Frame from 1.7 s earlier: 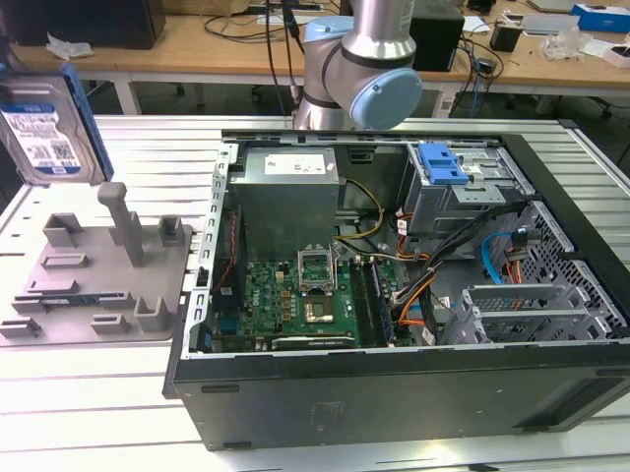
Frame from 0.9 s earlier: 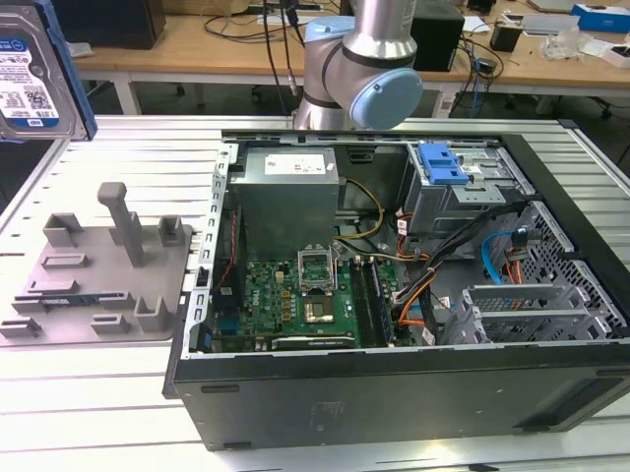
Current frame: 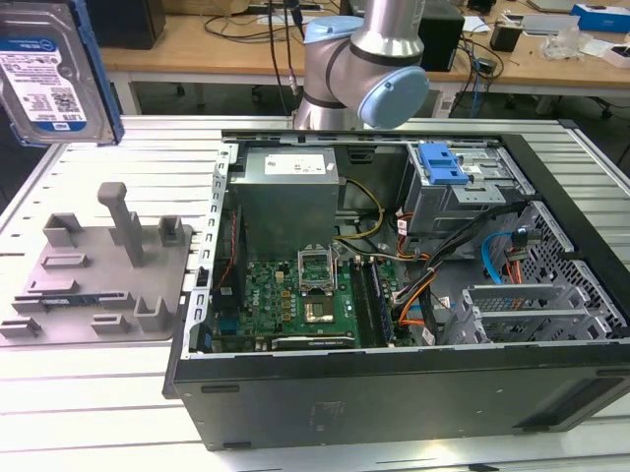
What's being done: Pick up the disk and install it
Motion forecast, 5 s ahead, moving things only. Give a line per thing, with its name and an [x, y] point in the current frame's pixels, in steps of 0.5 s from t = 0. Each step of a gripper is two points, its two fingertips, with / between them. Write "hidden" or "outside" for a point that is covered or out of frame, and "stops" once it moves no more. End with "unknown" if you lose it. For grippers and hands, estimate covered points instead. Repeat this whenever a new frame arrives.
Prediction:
hard disk in blue caddy: [46, 72] [69, 77] [94, 82] [122, 87] [149, 91] [177, 96] [205, 101] [236, 109] [268, 116] [300, 124] [331, 131]
gripper: [3, 35]/outside [30, 39]/[18, 50] [52, 42]/[40, 53] [78, 45]/[68, 57] [107, 49]/[98, 61] [134, 53]/[126, 66] [173, 59]/[167, 72] [205, 65]/[201, 78] [241, 73]/[239, 87] [270, 80]/[270, 95] [305, 88]/[308, 103]

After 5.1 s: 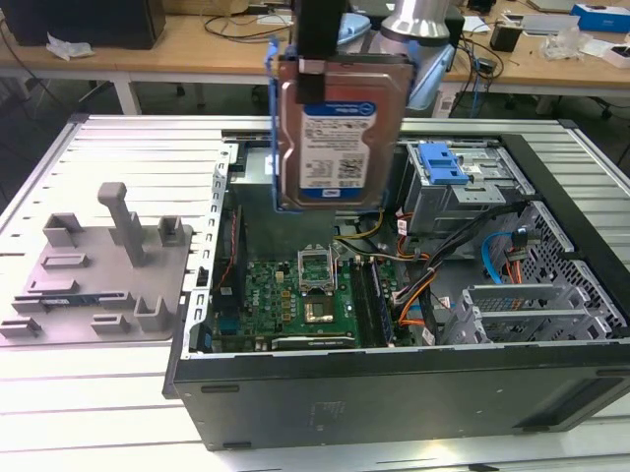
hard disk in blue caddy: [338, 133] [365, 140] [392, 147] [419, 154] [431, 158] [432, 158] [433, 159] [434, 163] [434, 167] [435, 172] [437, 176]
gripper: [311, 89]/[314, 105] [346, 97]/[351, 114] [381, 105]/[388, 123] [396, 110]/[405, 128] [397, 110]/[406, 128] [398, 110]/[406, 129] [399, 111]/[407, 129] [399, 112]/[408, 131] [399, 115]/[407, 133] [400, 121]/[409, 141] [401, 128]/[410, 147]

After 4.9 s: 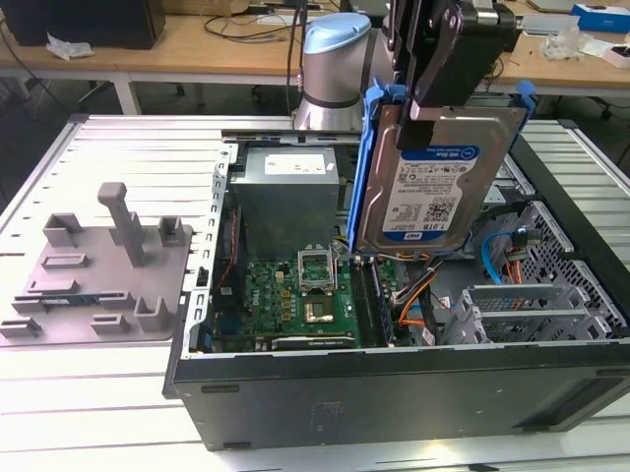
hard disk in blue caddy: [435, 175] [443, 182] [450, 189] [461, 193] [472, 195] [483, 198] [502, 200] [523, 201] [544, 203] [561, 204] [578, 205]
gripper: [401, 126]/[409, 146] [403, 134]/[412, 155] [414, 141]/[424, 162] [435, 147]/[446, 169] [441, 147]/[453, 169] [448, 149]/[461, 172] [463, 150]/[476, 173] [493, 152]/[508, 175] [525, 153]/[542, 177] [543, 154]/[560, 178] [561, 155]/[580, 178]

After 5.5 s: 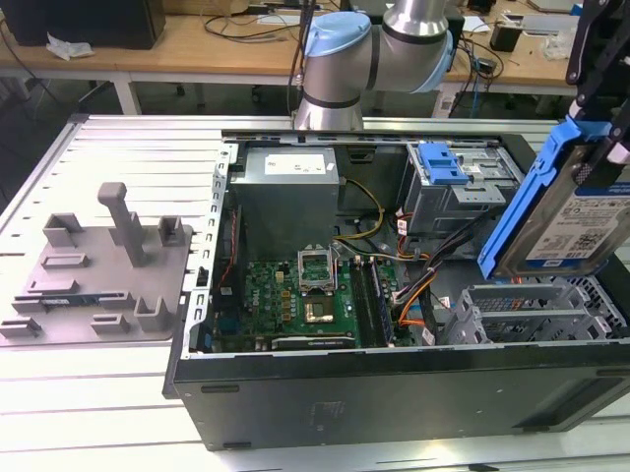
hard disk in blue caddy: [584, 206] [585, 207] [586, 208] [586, 209] [585, 213] [583, 215] [581, 218] [578, 221] [577, 224] [575, 227] [573, 229]
gripper: [570, 155]/[589, 179] [572, 156]/[592, 180] [572, 157]/[592, 180] [572, 159]/[592, 182] [573, 162]/[592, 185] [570, 166]/[589, 190] [568, 170]/[587, 194] [566, 173]/[585, 197] [564, 177]/[583, 201] [563, 181]/[581, 205] [562, 183]/[580, 207]

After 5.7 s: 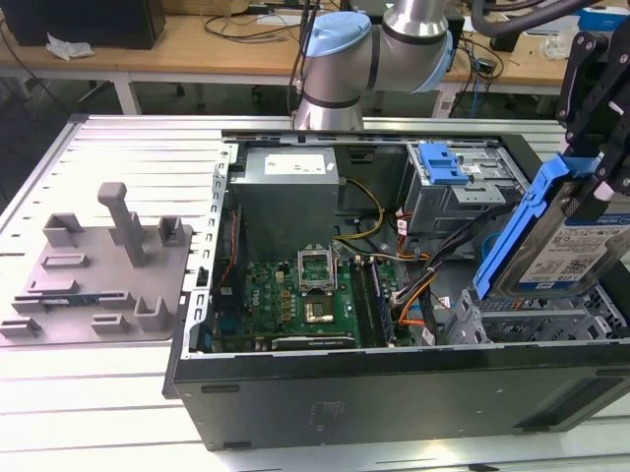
hard disk in blue caddy: [571, 233] [570, 236] [569, 237] [568, 239] [566, 242] [564, 247] [561, 251] [559, 256] [556, 261] [553, 265] [549, 271]
gripper: [561, 187]/[579, 211] [561, 189]/[579, 214] [561, 192]/[578, 216] [560, 194]/[577, 219] [559, 198]/[576, 222] [557, 203]/[574, 227] [554, 208]/[571, 233] [551, 215]/[568, 240] [549, 220]/[565, 245] [546, 227]/[562, 252] [543, 234]/[558, 259]

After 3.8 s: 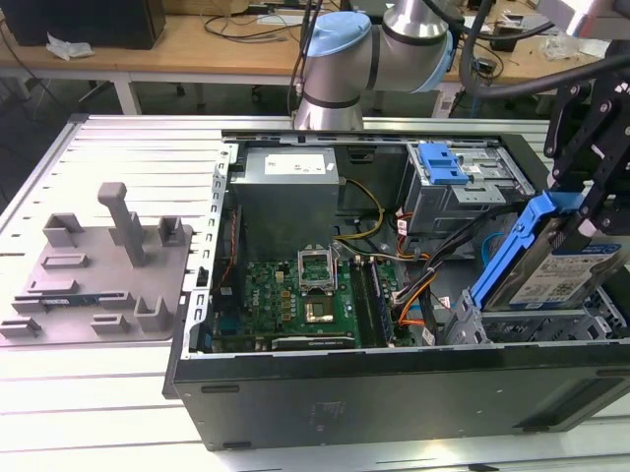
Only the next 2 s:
hard disk in blue caddy: [557, 259] [554, 264] [551, 268] [547, 274] [542, 280]
gripper: [550, 218]/[566, 243] [547, 224]/[563, 249] [544, 231]/[560, 256] [541, 238]/[556, 263] [536, 244]/[553, 273]

